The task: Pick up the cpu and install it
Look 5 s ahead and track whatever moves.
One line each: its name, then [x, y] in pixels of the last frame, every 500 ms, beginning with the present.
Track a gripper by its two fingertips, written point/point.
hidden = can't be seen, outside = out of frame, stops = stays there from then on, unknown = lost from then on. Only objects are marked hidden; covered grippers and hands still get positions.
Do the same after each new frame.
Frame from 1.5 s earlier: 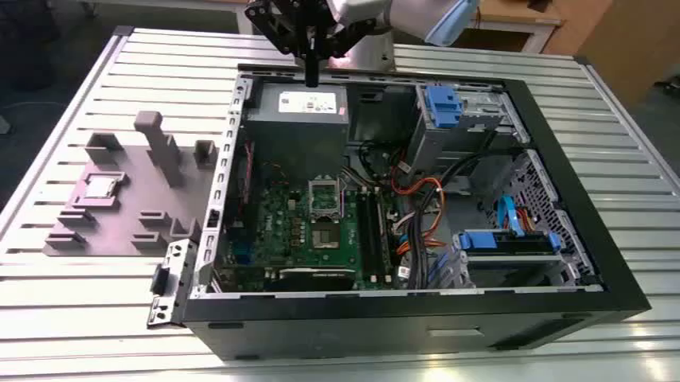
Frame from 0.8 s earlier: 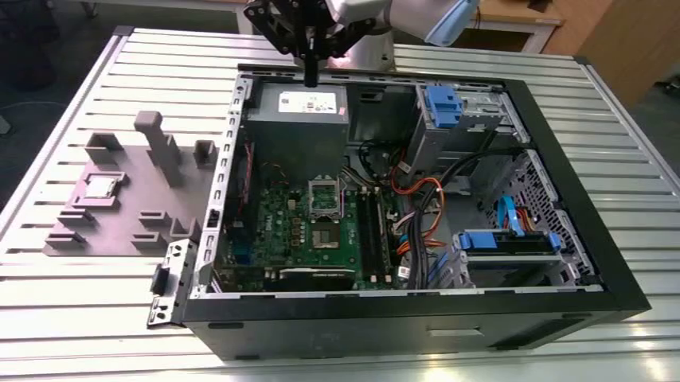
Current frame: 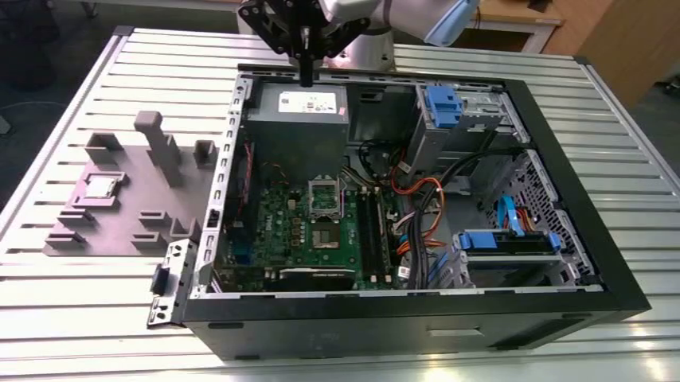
gripper: [310, 86]/[310, 86] [307, 86]/[306, 86] [304, 86]/[304, 86] [303, 86]/[303, 86] [302, 86]/[301, 86] [299, 86]/[299, 86] [298, 86]/[298, 85] [296, 86]/[296, 85] [295, 85]/[294, 85] [294, 85]/[294, 85] [289, 86]/[289, 86]

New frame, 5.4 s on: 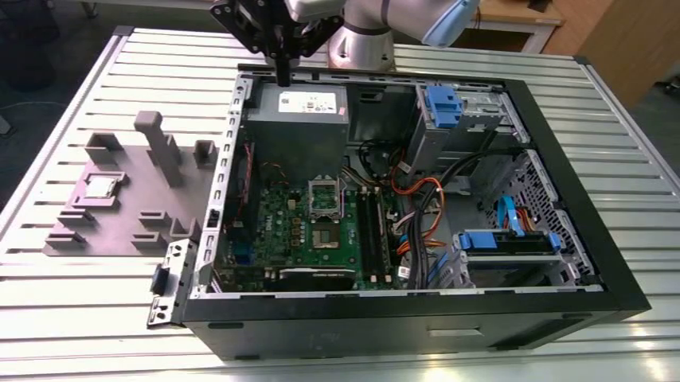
gripper: [288, 86]/[288, 86] [287, 86]/[286, 86] [286, 86]/[285, 86] [280, 86]/[280, 86] [279, 86]/[279, 86] [278, 86]/[278, 86] [277, 86]/[277, 86] stops

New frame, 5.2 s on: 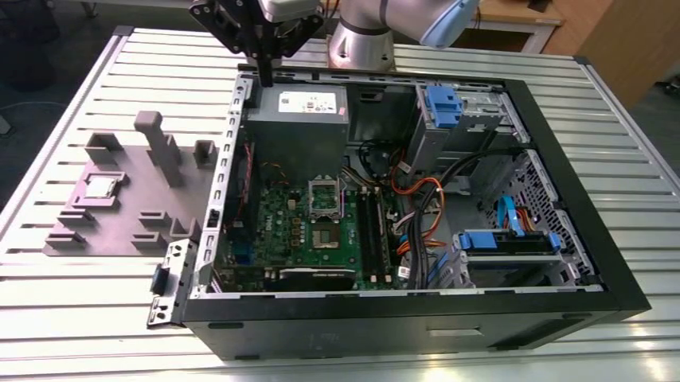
gripper: [272, 86]/[271, 86] [270, 86]/[270, 86] [269, 86]/[269, 86] [267, 86]/[266, 86] [264, 86]/[263, 86] [262, 86]/[261, 86] [261, 86]/[260, 86] stops

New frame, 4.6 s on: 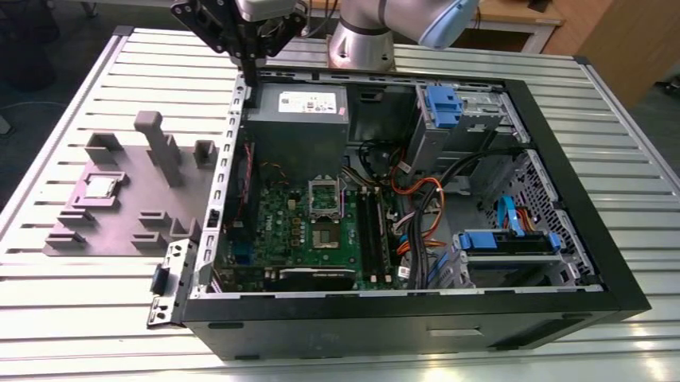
gripper: [257, 86]/[257, 86] [255, 86]/[255, 86] [254, 86]/[253, 86] [250, 86]/[250, 86] [243, 86]/[242, 86] [236, 86]/[235, 86] [228, 86]/[227, 86] [224, 86]/[224, 86] [222, 86]/[222, 86] stops

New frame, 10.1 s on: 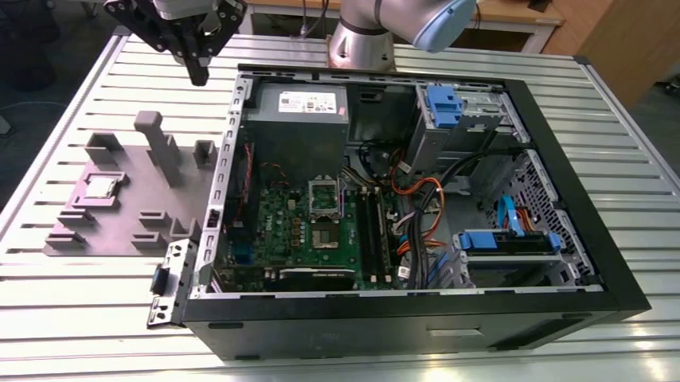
gripper: [205, 87]/[205, 87] [204, 87]/[204, 86] [203, 87]/[203, 86] [201, 87]/[201, 86] [198, 86]/[198, 86] [196, 87]/[196, 87] [195, 87]/[194, 87] [194, 87]/[193, 87] [193, 87]/[192, 87] [191, 87]/[191, 87] [187, 88]/[187, 88]

